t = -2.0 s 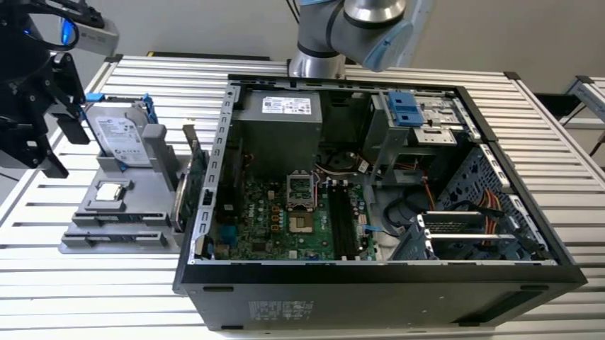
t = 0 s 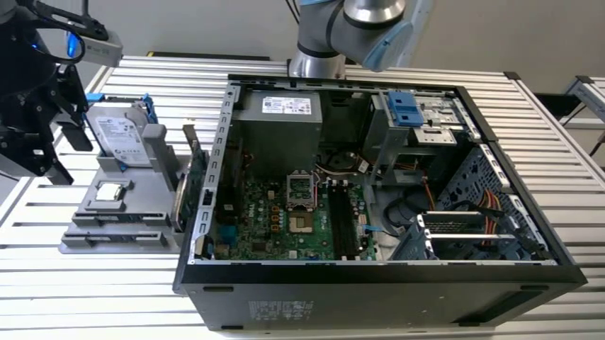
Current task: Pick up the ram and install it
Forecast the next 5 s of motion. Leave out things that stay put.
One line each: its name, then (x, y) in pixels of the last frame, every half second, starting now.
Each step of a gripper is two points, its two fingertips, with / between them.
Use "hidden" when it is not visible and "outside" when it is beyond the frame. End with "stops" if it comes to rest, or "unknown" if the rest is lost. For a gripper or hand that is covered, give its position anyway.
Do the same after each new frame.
gripper: (86, 135)/(53, 188) (87, 137)/(54, 190) (88, 138)/(55, 192) (88, 140)/(57, 193) (89, 141)/(58, 195) (90, 143)/(59, 196) (90, 145)/(61, 198) (91, 146)/(62, 199) (92, 149)/(63, 202) (92, 151)/(64, 204) (94, 153)/(65, 206)

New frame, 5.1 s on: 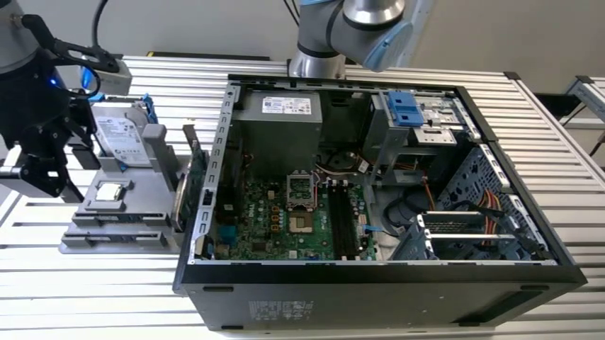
gripper: (94, 154)/(66, 207) (95, 156)/(68, 209) (97, 159)/(70, 211) (98, 161)/(71, 213) (98, 161)/(72, 214) (100, 163)/(73, 216) (100, 167)/(74, 220) (101, 171)/(75, 224) (101, 175)/(75, 229) (101, 180)/(76, 234) (103, 182)/(77, 237)

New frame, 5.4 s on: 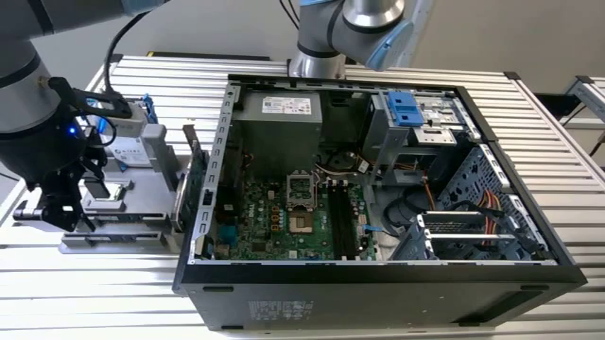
gripper: (104, 184)/(79, 238) (105, 186)/(81, 240) (106, 188)/(82, 241) (108, 189)/(84, 243) (109, 191)/(85, 244) (110, 192)/(86, 246) (110, 195)/(87, 248) (111, 197)/(88, 250) (112, 200)/(89, 253) (113, 202)/(91, 255) (114, 204)/(92, 257)

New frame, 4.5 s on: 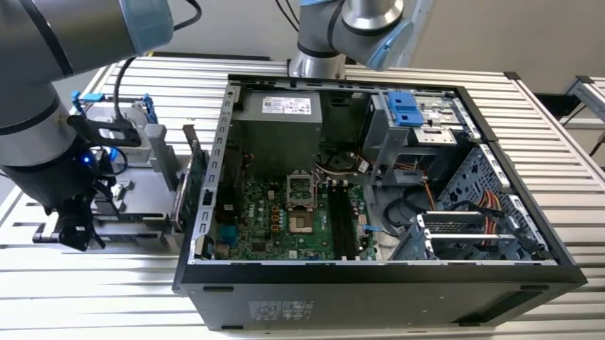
gripper: (113, 202)/(91, 255) (114, 204)/(92, 257) (116, 206)/(93, 259) (118, 208)/(95, 260) (119, 210)/(96, 262) (120, 212)/(98, 264) stops

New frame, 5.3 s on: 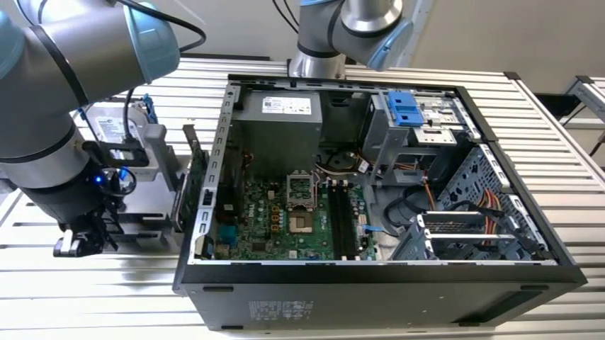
gripper: (121, 214)/(100, 266) (121, 214)/(101, 266) (121, 214)/(101, 266) (121, 214)/(101, 266) (121, 213)/(102, 265) (121, 213)/(102, 264) (121, 213)/(102, 264) (121, 213)/(102, 264) (121, 212)/(102, 264) (121, 212)/(102, 264) (116, 241)/(116, 241)

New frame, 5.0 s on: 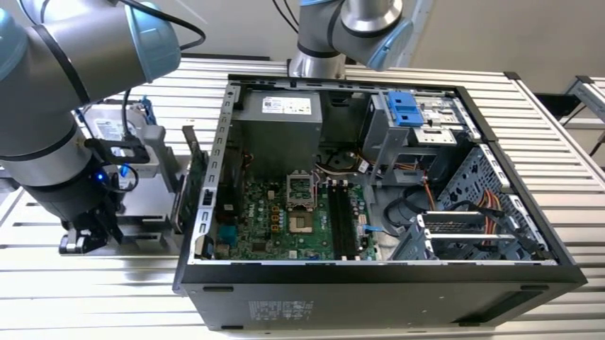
RAM stick: (112, 240) (112, 240) (112, 240) (112, 240) (112, 239) (112, 238) (110, 236) (108, 234) (106, 231) (105, 229) (103, 226)
gripper: (116, 241)/(116, 241) (116, 241)/(116, 241) (116, 240)/(116, 240) (116, 240)/(116, 240) (116, 240)/(116, 240) (115, 239)/(115, 239) (113, 237)/(113, 237) (111, 235)/(111, 235) (109, 233)/(109, 233) (108, 231)/(108, 231) (106, 228)/(106, 228)

